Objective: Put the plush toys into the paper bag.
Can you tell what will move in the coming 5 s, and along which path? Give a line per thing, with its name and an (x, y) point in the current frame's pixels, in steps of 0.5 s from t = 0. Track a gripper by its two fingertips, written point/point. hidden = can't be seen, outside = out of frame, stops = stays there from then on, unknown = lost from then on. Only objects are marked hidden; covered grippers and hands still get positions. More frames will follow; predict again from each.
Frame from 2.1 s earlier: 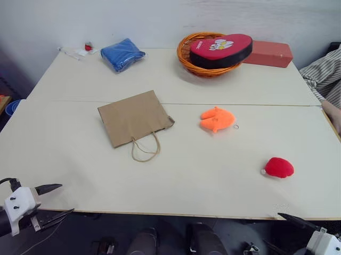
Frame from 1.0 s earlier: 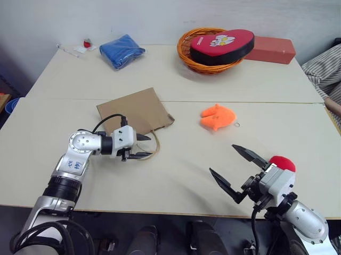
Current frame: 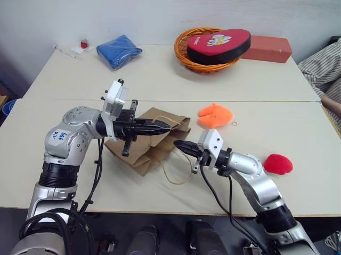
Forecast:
orange plush toy: (216, 116) (214, 116) (213, 116) (214, 116) (213, 116) (216, 117) (198, 124) (177, 134) (155, 143) (155, 145) (158, 147)
left gripper: (171, 127)/(170, 129) (170, 123)/(169, 125) (156, 109)/(156, 111) (156, 114)/(156, 116) (159, 116)/(158, 118) (162, 112)/(162, 114) (166, 112)/(165, 114) (169, 113)/(169, 115) (173, 114)/(172, 116) (173, 118)/(172, 120) (172, 122)/(172, 124)
right gripper: (174, 142)/(174, 143) (160, 145)/(160, 147) (167, 148)/(165, 152) (192, 142)/(182, 156) (252, 151)/(231, 171) (222, 107)/(212, 126) (201, 117)/(196, 131) (178, 126)/(176, 137) (156, 135)/(156, 143) (183, 133)/(178, 150) (219, 129)/(210, 156)

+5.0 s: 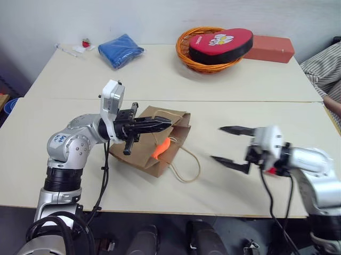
brown paper bag: (151, 140) (152, 141) (153, 142) (153, 142) (151, 143) (144, 143) (141, 143) (141, 143) (141, 143) (141, 143) (150, 135)
orange plush toy: (158, 147) (159, 148) (159, 149) (159, 150) (155, 149) (151, 148) (149, 148) (148, 149) (147, 149) (147, 148) (156, 141)
red plush toy: (279, 165) (281, 166) (281, 166) (275, 160) (216, 147) (168, 135) (160, 132) (162, 134) (161, 135) (161, 135) (168, 123)
left gripper: (172, 122)/(172, 124) (174, 125)/(174, 127) (175, 130)/(175, 132) (174, 131)/(173, 133) (165, 118)/(164, 120) (161, 112)/(161, 114) (161, 114)/(160, 116) (159, 115)/(159, 117) (159, 113)/(159, 115) (159, 112)/(158, 114) (159, 105)/(159, 108)
right gripper: (219, 129)/(210, 156) (258, 141)/(244, 163) (274, 153)/(261, 171) (279, 158)/(272, 167) (221, 148)/(219, 153) (171, 135)/(170, 140) (175, 132)/(171, 140) (199, 133)/(190, 146) (190, 157)/(185, 162) (176, 163)/(175, 164) (187, 127)/(187, 128)

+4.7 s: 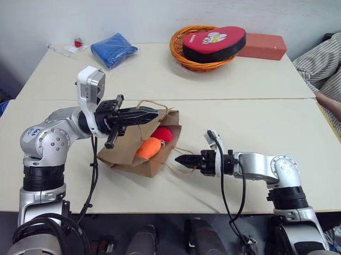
brown paper bag: (141, 143) (156, 130) (171, 126) (181, 124) (184, 124) (186, 123) (183, 121) (181, 130) (183, 143) (183, 149) (183, 151)
orange plush toy: (148, 148) (161, 135) (173, 130) (180, 127) (182, 127) (184, 126) (180, 122) (176, 132) (177, 144) (178, 149) (179, 150)
red plush toy: (162, 135) (173, 114) (185, 114) (193, 113) (195, 113) (196, 113) (193, 111) (195, 122) (200, 139) (201, 150) (202, 153)
left gripper: (159, 112)/(158, 114) (159, 100)/(159, 103) (151, 86)/(154, 94) (140, 86)/(147, 101) (138, 112)/(147, 132) (150, 129)/(163, 151) (158, 126)/(170, 140) (156, 129)/(162, 135) (152, 133)/(153, 135) (140, 135)/(141, 147) (111, 135)/(113, 161)
right gripper: (175, 158)/(175, 160) (196, 106)/(195, 107) (199, 99)/(198, 101) (210, 110)/(209, 118) (211, 139)/(209, 150) (182, 148)/(182, 151) (173, 151)/(173, 153) (198, 160)/(198, 162) (234, 165)/(234, 166) (253, 157)/(251, 163) (256, 145)/(249, 164)

